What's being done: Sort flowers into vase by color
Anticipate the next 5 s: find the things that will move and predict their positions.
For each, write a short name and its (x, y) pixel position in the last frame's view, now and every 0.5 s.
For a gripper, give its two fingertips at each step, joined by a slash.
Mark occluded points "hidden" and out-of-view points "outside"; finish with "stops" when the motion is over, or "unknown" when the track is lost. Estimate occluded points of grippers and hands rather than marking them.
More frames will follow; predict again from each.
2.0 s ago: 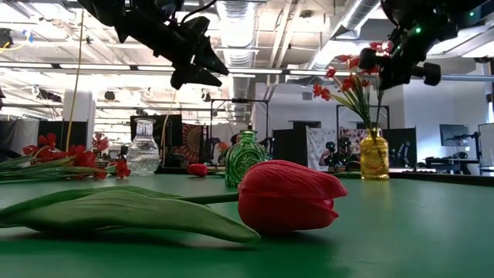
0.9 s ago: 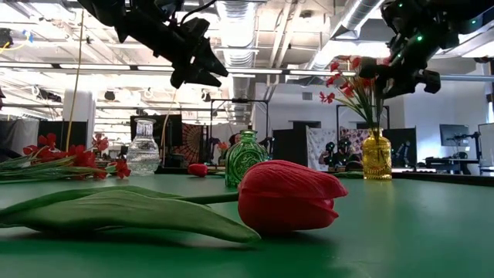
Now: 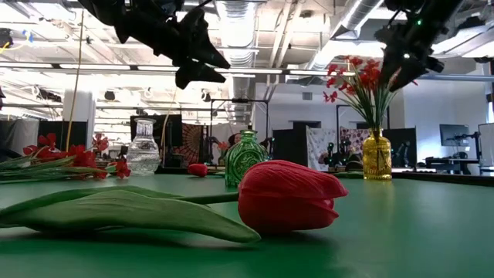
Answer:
red flower bunch: (60, 163) (60, 163) (60, 163) (60, 163) (60, 163) (64, 161) (81, 154) hidden hidden hidden hidden
robot's left gripper: (225, 79)/(229, 67) (175, 113)/(183, 100) (37, 128)/(48, 126) outside outside outside outside (137, 9)/(137, 9) outside outside outside
robot's right gripper: (376, 85)/(389, 92) (350, 34)/(354, 53) outside/(337, 6) (312, 7)/(310, 39) outside/(300, 31) (296, 4)/(297, 35) (296, 6)/(297, 37) outside/(283, 16) outside outside outside

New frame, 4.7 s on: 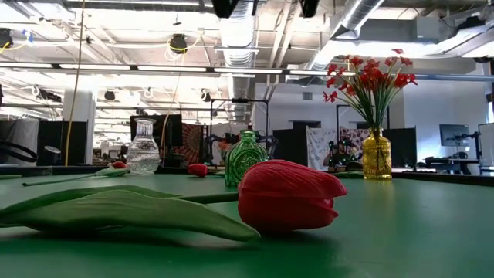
red flower bunch: hidden hidden hidden hidden (374, 9) (372, 14) (373, 30) (376, 44) (378, 62) (378, 73) (379, 82)
yellow glass vase: (377, 156) (377, 156) (377, 156) (377, 156) (377, 156) (377, 156) (377, 156) (378, 156) (384, 156) (387, 156) (389, 156)
robot's left gripper: outside outside outside (245, 5)/outside (243, 9)/outside (243, 11)/outside (240, 16)/outside (238, 18)/outside (238, 19)/(243, 0) stops
robot's right gripper: outside outside outside outside (370, 35)/(371, 35) (369, 57)/(369, 57) (368, 67)/(368, 67) (370, 81)/(371, 81) (377, 98)/(378, 98) (381, 111)/(382, 111) (378, 116)/(380, 116)

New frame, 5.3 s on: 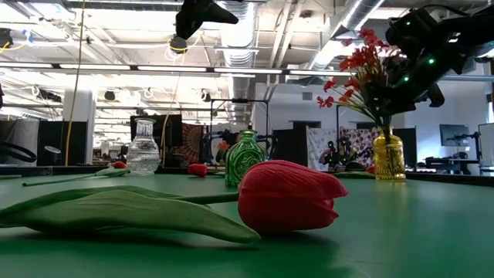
red flower bunch: (374, 100) (372, 96) (375, 95) (379, 95) (384, 94) stops
red flower bunch: (379, 82) (379, 80) (382, 79) (386, 79) (390, 79) (394, 77) (396, 77) (398, 76) stops
robot's left gripper: (236, 20)/(241, 1) (236, 18)/outside (236, 15)/outside (236, 15)/outside (236, 15)/outside (236, 13)/outside (236, 13)/outside (234, 4)/outside (156, 15)/outside (23, 10)/outside outside
robot's right gripper: (377, 116)/(380, 116) (367, 112)/(379, 111) (370, 113)/(383, 112) (375, 114)/(387, 112) (383, 116)/(392, 112) (380, 108)/(389, 108) (387, 97)/(392, 103) (392, 77)/(393, 91) (418, 49)/(404, 70) (453, 77)/(427, 98) (468, 75)/(438, 97)

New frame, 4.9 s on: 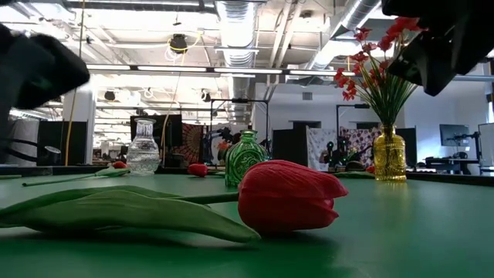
red tulip: (181, 206) (181, 206) (181, 205) hidden hidden hidden hidden (175, 38) (178, 50) (175, 55) (174, 64)
robot's left gripper: outside outside outside (34, 127)/(34, 127) outside outside (183, 9)/(183, 9) (174, 45)/(174, 45) (176, 57)/(176, 57) (175, 67)/(175, 67) (169, 68)/(169, 68)
robot's right gripper: (460, 73)/(432, 95) (478, 78)/(446, 100) (482, 87)/(451, 106) (484, 91)/(454, 108) (463, 85)/(436, 103) (372, 51)/(363, 74) (336, 33)/(335, 57) (332, 27)/(332, 52) (328, 31)/(328, 55) stops

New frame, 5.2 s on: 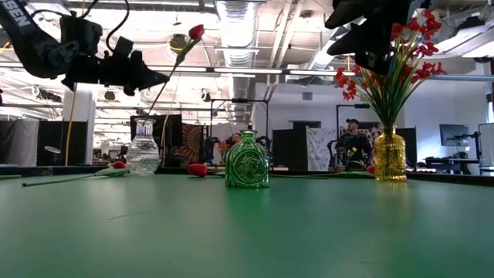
red tulip: (174, 69) (174, 72) (171, 80) (166, 91) stops
robot's left gripper: (170, 79)/(170, 79) (168, 83)/(168, 83) (169, 87)/(170, 85) (166, 86)/(168, 81) (154, 82)/(157, 76) (156, 78)/(156, 69) (95, 61)/(80, 40) outside outside outside outside
robot's right gripper: (329, 26)/(331, 53) (330, 27)/(331, 53) (330, 27)/(331, 53) (330, 27)/(330, 53) (326, 26)/(326, 51) (291, 8)/(291, 30) (291, 9)/(289, 30) (295, 7)/(292, 28) (299, 3)/(295, 25) outside/(298, 21) outside/(299, 20)

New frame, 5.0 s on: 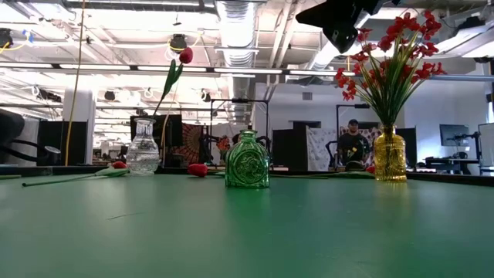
red tulip: (8, 177) (52, 129) (97, 81) (141, 32) (142, 37) (150, 48) (149, 71) (146, 90) (147, 95) (151, 100) (151, 100)
robot's left gripper: outside outside (20, 29)/(20, 29) outside (147, 11)/(147, 11) (154, 30)/(154, 30) (155, 59)/(155, 59) (150, 83)/(150, 83) (147, 83)/(153, 81) (145, 83)/(154, 79) (149, 71)/(154, 61)
robot's right gripper: outside/(299, 20) outside/(299, 22) outside/(299, 22) outside/(295, 16) outside/(291, 11) outside/(290, 13) outside/(289, 17) outside/(290, 20) outside/(290, 20) outside/(290, 19) (288, 0)/(286, 21)

